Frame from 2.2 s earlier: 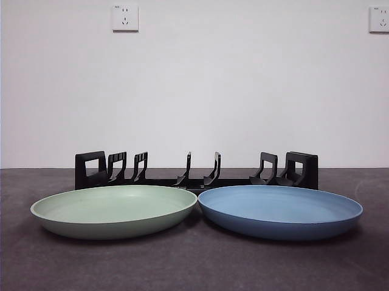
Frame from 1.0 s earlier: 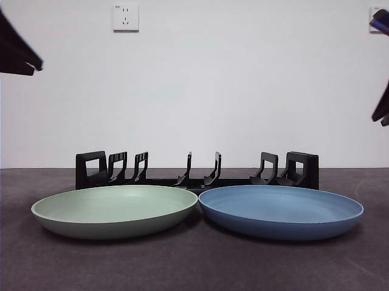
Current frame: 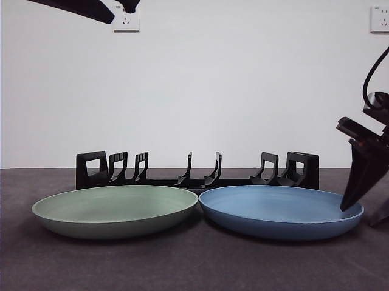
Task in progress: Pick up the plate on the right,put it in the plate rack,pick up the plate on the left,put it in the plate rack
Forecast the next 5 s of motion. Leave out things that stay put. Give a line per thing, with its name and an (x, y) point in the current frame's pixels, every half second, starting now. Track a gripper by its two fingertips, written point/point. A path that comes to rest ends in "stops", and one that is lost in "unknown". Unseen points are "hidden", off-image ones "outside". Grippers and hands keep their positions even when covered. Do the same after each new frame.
blue plate: (280, 212) (285, 187) (269, 156) (239, 135) (225, 119) (203, 113) (177, 66) (153, 72) (135, 96) (129, 121) (126, 135)
left gripper: (111, 21)/(132, 11) (158, 50)/(174, 40) (202, 103)/(213, 87) (202, 137)/(210, 107) (197, 138)/(201, 110) (200, 121)/(201, 104) (201, 46)/(198, 39) (166, 36)/(159, 32) (141, 52)/(133, 52) (138, 76)/(130, 76) (138, 91)/(130, 90)
right gripper: (342, 210)/(371, 225) (354, 192)/(364, 195) (341, 155)/(352, 161) (314, 133)/(325, 141) (297, 108)/(312, 120) (274, 87)/(299, 105) outside outside outside outside outside

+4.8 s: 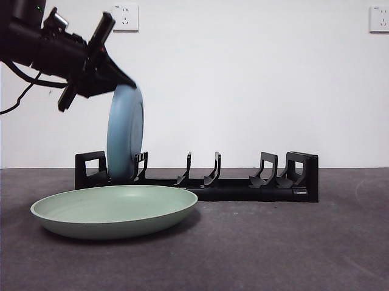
blue plate: (125, 132) (127, 138) (131, 137) stops
green plate: (114, 212) (114, 212) (114, 212) (114, 212) (114, 212) (114, 212) (112, 205) (114, 203) (168, 118) (191, 56) (193, 55)
left gripper: (136, 87)/(128, 87) (141, 93)/(130, 96) (145, 79)/(127, 96) (153, 35)/(136, 58) outside outside outside (98, 2)/(112, 0) (149, 23)/(171, 14) (170, 61)/(193, 38) (181, 72)/(191, 47)
right gripper: outside outside outside outside (215, 120)/(254, 151) (197, 169)/(228, 191) (189, 207)/(200, 212) (200, 199)/(206, 201) (251, 114)/(260, 117) (282, 52)/(293, 58) (285, 47)/(296, 54)

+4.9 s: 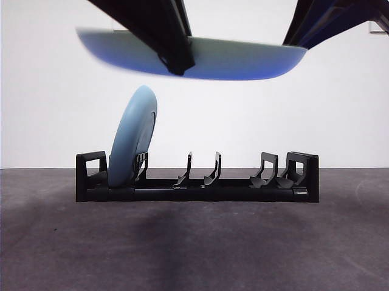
green plate: (191, 54) (201, 58) (222, 61) (218, 62) (216, 76) (207, 95) (205, 122) (208, 130) (215, 139) stops
left gripper: (181, 73)/(190, 47) (185, 65)/(194, 47) (213, 53)/(217, 39) (223, 33)/(219, 27) (222, 28)/(213, 30) (211, 47)/(203, 49) (215, 75)/(207, 76) (217, 80)/(208, 83) (225, 70)/(212, 83) (243, 39)/(224, 59) outside
right gripper: (284, 47)/(295, 53) (290, 46)/(300, 57) (277, 0)/(297, 5) outside outside outside outside outside outside outside outside

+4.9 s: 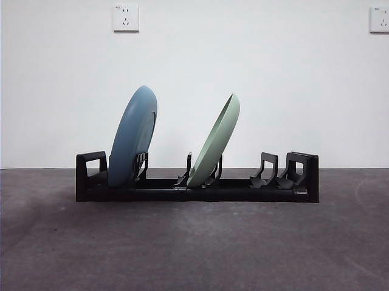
left gripper: outside outside (6, 30)/(10, 23) (1, 47)/(5, 39) outside outside outside outside outside outside outside
right gripper: outside outside (379, 46)/(384, 49) (379, 59)/(384, 62) (379, 59)/(384, 62) (380, 60)/(384, 63) (380, 60)/(384, 63) outside outside outside outside

